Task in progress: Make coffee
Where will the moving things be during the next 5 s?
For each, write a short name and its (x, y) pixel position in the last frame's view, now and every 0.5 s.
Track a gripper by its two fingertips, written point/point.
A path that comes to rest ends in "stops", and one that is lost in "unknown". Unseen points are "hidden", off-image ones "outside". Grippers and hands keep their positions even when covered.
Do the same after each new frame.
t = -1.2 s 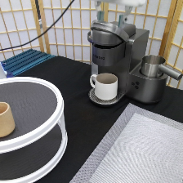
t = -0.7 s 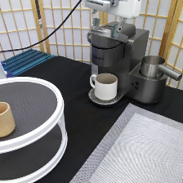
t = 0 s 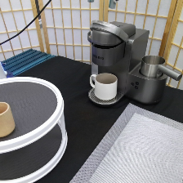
white robot gripper with teal fingertips: (91, 2)/(112, 8) (91, 12)/(112, 19) (98, 29)/(118, 36) (99, 20)/(120, 26) (94, 11)/(114, 19) (88, 25)/(108, 34) (86, 48)/(106, 57) (86, 50)/(106, 57) (79, 52)/(98, 62) (68, 50)/(86, 64) (63, 33)/(86, 44)

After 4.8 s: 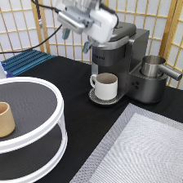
white robot gripper with teal fingertips: (65, 39)/(85, 53) (61, 24)/(88, 32) (63, 10)/(90, 11) (74, 7)/(100, 1) (93, 13)/(117, 3) (95, 20)/(117, 11) (92, 26)/(113, 19) (90, 33)/(111, 26) (89, 36)/(108, 29) (88, 36)/(106, 30) (88, 35)/(105, 29)

